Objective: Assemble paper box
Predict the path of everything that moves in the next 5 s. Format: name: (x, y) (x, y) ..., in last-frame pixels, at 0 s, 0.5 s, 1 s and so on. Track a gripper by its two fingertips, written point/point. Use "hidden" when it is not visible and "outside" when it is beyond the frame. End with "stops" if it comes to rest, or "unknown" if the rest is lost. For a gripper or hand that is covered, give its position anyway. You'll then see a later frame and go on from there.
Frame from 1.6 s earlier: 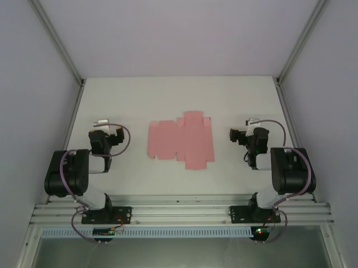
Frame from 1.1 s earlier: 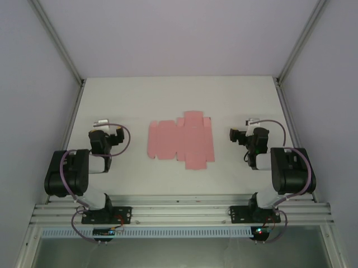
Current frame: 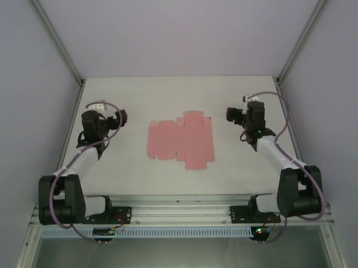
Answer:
pink paper box: (183, 140) (184, 138) (184, 137) (185, 136) (187, 131) (187, 129) (186, 131) (186, 129) (191, 118) (194, 109) (192, 105)
robot's left gripper: (103, 113)/(121, 109) (141, 131)/(156, 127) (148, 133)/(161, 130) (156, 132)/(164, 129) (158, 124)/(162, 123) (166, 119)/(173, 119) (167, 114)/(168, 114) (163, 113)/(163, 113) (166, 97)/(166, 97) (168, 94)/(168, 95) (164, 93)/(164, 93)
robot's right gripper: (231, 107)/(249, 108) (200, 133)/(208, 133) (201, 135)/(208, 136) (201, 135)/(208, 135) (201, 134)/(207, 135) (200, 133)/(205, 134) (201, 134)/(207, 135) (206, 128)/(219, 130) (214, 132)/(226, 131) (214, 124)/(220, 120) (217, 118)/(217, 118)

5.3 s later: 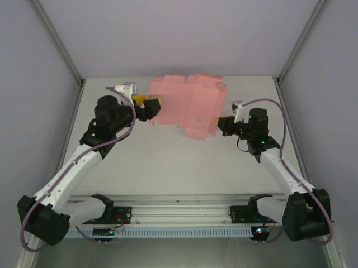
pink paper box: (189, 104) (189, 133) (186, 136) (183, 140) (180, 143) (179, 138) (177, 137) (176, 139) (180, 139) stops
robot's left gripper: (145, 95)/(158, 97) (128, 116)/(147, 114) (139, 110)/(156, 109) (148, 111)/(165, 112) (155, 110)/(172, 113) (137, 118)/(154, 118) (139, 131)/(153, 127) (153, 124)/(166, 123) (153, 128)/(167, 128) (136, 123)/(150, 120) (134, 129)/(148, 124)
robot's right gripper: (217, 117)/(217, 116) (217, 127)/(217, 127) (198, 116)/(199, 116) (194, 117)/(194, 117) (197, 120)/(197, 120) (199, 119)/(199, 119) (198, 120)/(198, 120) (196, 122)/(196, 121) (195, 121)/(195, 121) (191, 118)/(191, 118) (188, 121)/(188, 120)

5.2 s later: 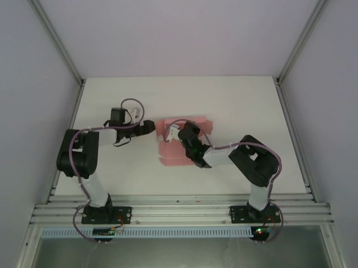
pink paper box: (182, 139) (184, 140) (183, 140) (180, 140) (181, 144) (182, 147) (180, 148) (178, 149) (178, 150) (178, 150) (175, 151)
robot's left gripper: (143, 128)/(155, 125) (159, 128)/(166, 129) (144, 126)/(156, 125) (152, 124)/(163, 125) (160, 123)/(170, 126) (157, 136)/(165, 138) (162, 134)/(166, 136) (163, 132)/(164, 133) (167, 132)/(168, 133) stops
robot's right gripper: (189, 121)/(189, 121) (191, 121)/(191, 121) (192, 119)/(192, 119) (193, 120)/(193, 120) (192, 121)/(192, 120) (188, 126)/(188, 126) (187, 129)/(187, 129) (186, 131)/(191, 123) (189, 119)/(199, 110) (182, 115)/(190, 110) (176, 124)/(183, 119)

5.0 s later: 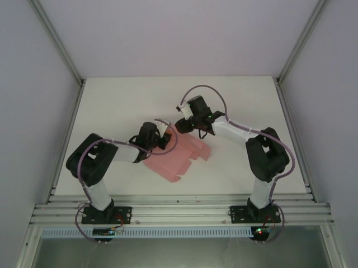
pink paper box: (175, 151) (175, 149) (178, 149) (182, 150) (179, 150) (178, 149) (176, 146) (175, 144) (174, 143) stops
robot's left gripper: (167, 130)/(170, 132) (165, 128)/(166, 129) (167, 129)/(169, 130) (167, 133)/(169, 133) (166, 134)/(169, 135) (166, 132)/(167, 132) (159, 124)/(160, 124) (161, 127)/(161, 127) (159, 126)/(159, 126) stops
robot's right gripper: (176, 124)/(183, 119) (175, 123)/(182, 118) (175, 124)/(184, 119) (173, 125)/(182, 120) (173, 126)/(181, 122) (171, 126)/(180, 121) (194, 122)/(212, 114) (189, 126)/(207, 119) (199, 128)/(218, 123) (200, 141)/(218, 137) (188, 132)/(206, 126)

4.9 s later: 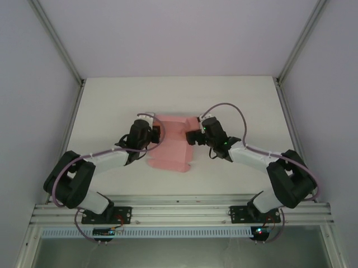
pink paper box: (172, 142) (171, 140) (172, 142) (171, 143) (170, 144) (169, 144) (174, 140) (177, 137) (174, 134) (163, 142) (165, 145)
robot's left gripper: (158, 125)/(158, 125) (155, 124)/(156, 124) (159, 125)/(159, 125) (156, 125)/(157, 125) (156, 127)/(156, 127) (156, 127)/(157, 127) (156, 125)/(156, 125) (156, 125)/(156, 125) (159, 114)/(160, 114) (165, 119)/(165, 120) (178, 127)/(178, 128)
robot's right gripper: (188, 131)/(206, 126) (199, 130)/(217, 124) (206, 125)/(221, 123) (185, 131)/(199, 126) (195, 131)/(206, 125) (179, 133)/(187, 126) (188, 117)/(189, 116) (190, 116)/(191, 116) (178, 122)/(194, 115) (214, 133)/(233, 134) (227, 139)/(246, 144)

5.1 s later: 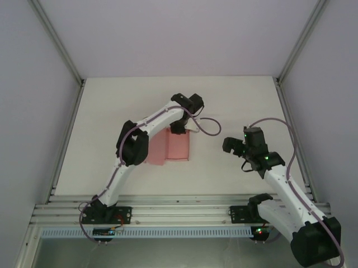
pink paper box: (165, 145) (166, 141) (166, 141) (168, 138) (175, 131) (178, 129) (180, 132) (181, 133) (183, 132) (185, 122) (183, 117)
robot's left gripper: (176, 127)/(176, 129) (180, 116)/(182, 133) (131, 105)/(152, 108) (116, 121)/(137, 118) (120, 118)/(140, 115) (133, 120)/(152, 120) (151, 111)/(164, 116) (160, 117)/(164, 120) (164, 118)/(164, 118) (166, 108)/(166, 108) (168, 102)/(168, 102)
robot's right gripper: (227, 140)/(246, 144) (223, 139)/(241, 142) (188, 131)/(202, 120) (175, 133)/(179, 126) (189, 131)/(190, 131) (192, 144)/(200, 143) (194, 117)/(212, 112) (193, 118)/(201, 113) (197, 116)/(198, 116) (199, 104)/(200, 104) (199, 102)/(199, 102)

